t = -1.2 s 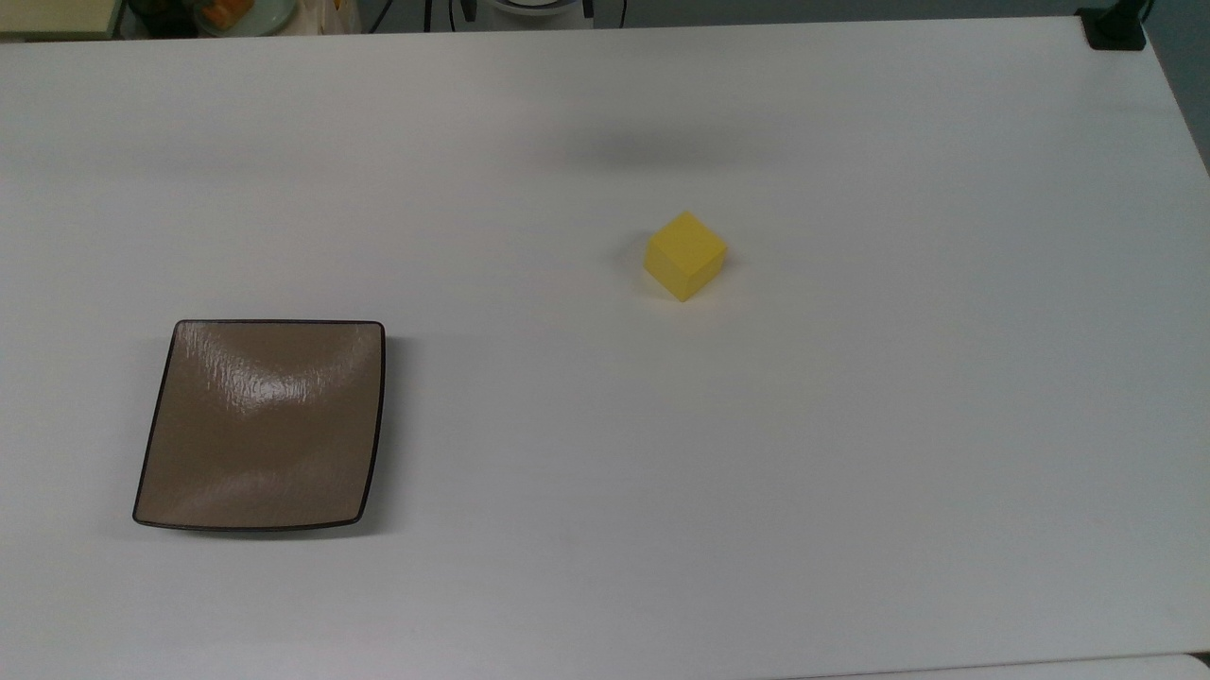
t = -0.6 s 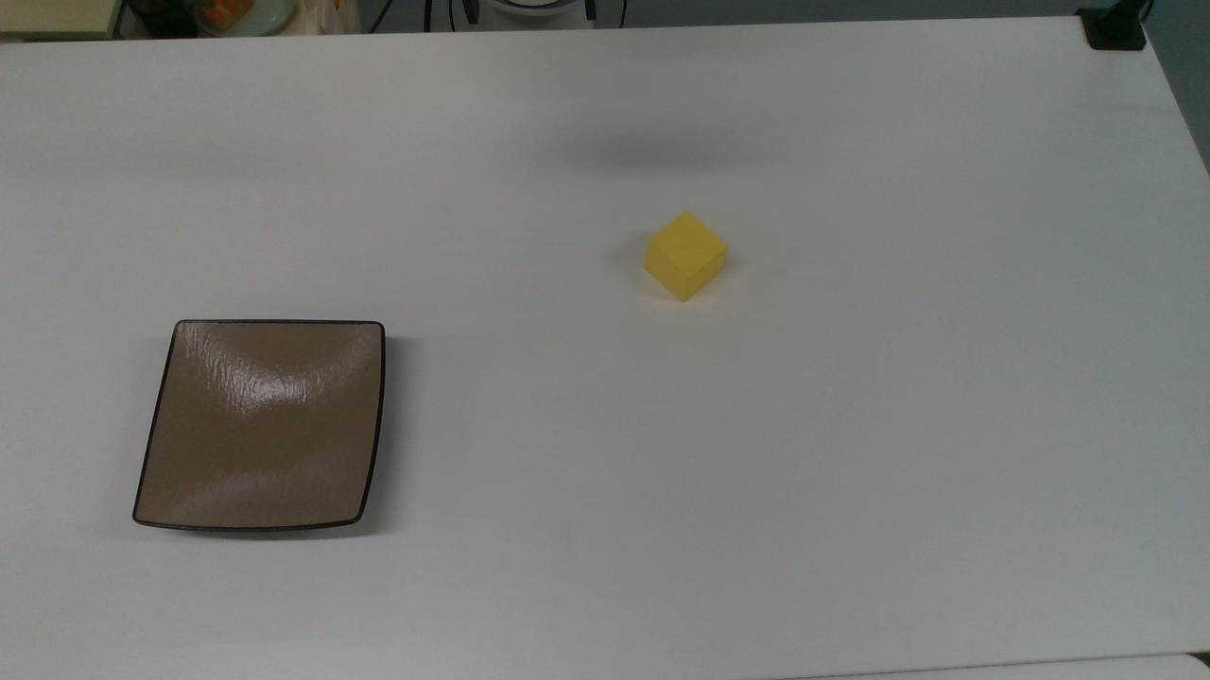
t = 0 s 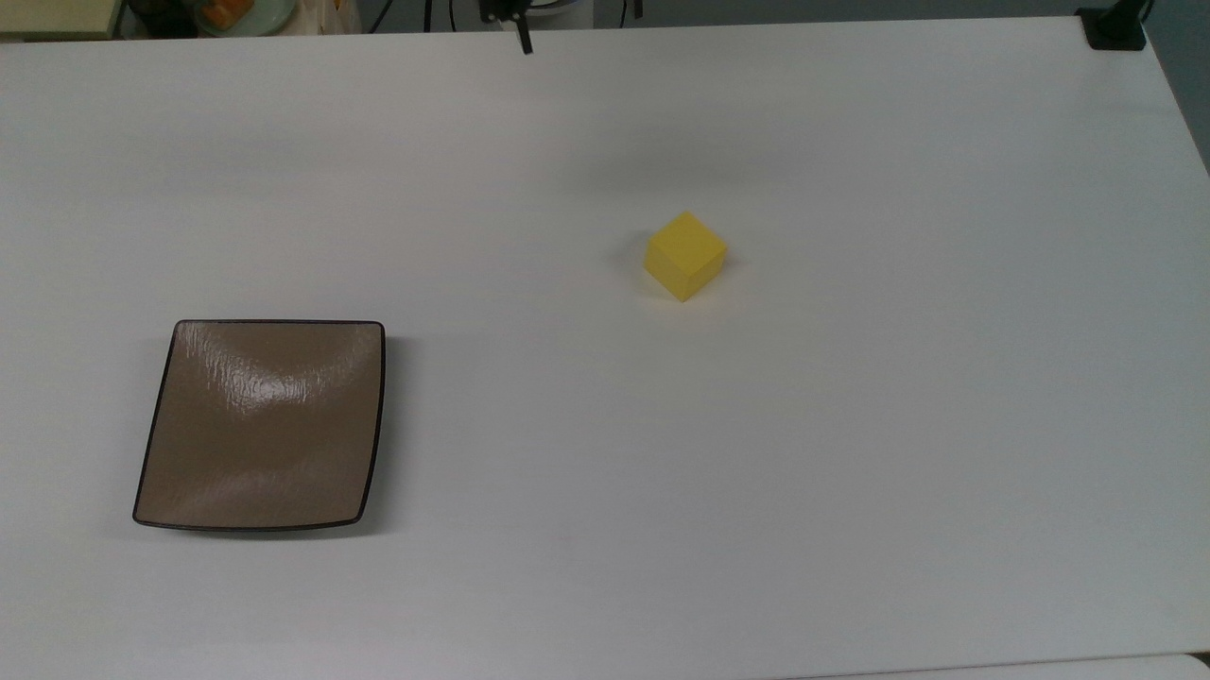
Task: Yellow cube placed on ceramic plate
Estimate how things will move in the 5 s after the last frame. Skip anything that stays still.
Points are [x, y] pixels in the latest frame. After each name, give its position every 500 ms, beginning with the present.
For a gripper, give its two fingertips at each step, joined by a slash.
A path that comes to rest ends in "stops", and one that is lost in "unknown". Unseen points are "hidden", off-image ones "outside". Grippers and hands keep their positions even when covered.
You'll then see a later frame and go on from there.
yellow cube: [684, 255] [684, 255] [684, 255] [684, 255] [684, 255] [684, 255] [683, 257] [675, 243] [653, 178] [582, 80] [490, 58]
gripper: [529, 48]/[628, 15] [617, 87]/[697, 35] [664, 161]/[740, 115] [662, 216]/[731, 173] [654, 259]/[718, 219] [649, 279]/[710, 240] [650, 280]/[702, 246] [656, 277]/[693, 253] [623, 187]/[670, 167] [535, 76]/[595, 60] [455, 60]/[519, 48]

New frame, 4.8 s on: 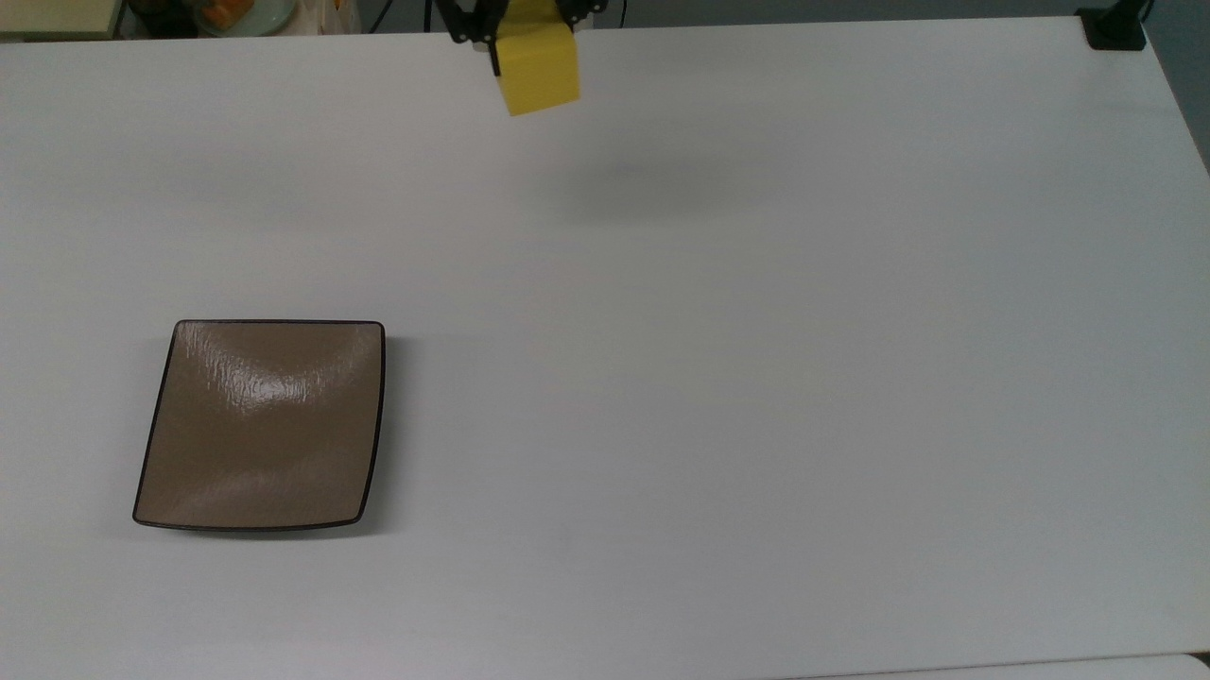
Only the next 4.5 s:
yellow cube: [535, 57] [428, 73] [346, 201] [299, 310] [273, 377] [264, 413] [270, 420] stops
gripper: [494, 68]/[556, 55] [390, 83]/[455, 72] [313, 211]/[379, 204] [268, 319]/[333, 315] [248, 400]/[310, 399] [236, 422]/[295, 422] [247, 420]/[305, 420] [227, 411]/[321, 411] [252, 274]/[354, 275] [384, 19]/[491, 15]

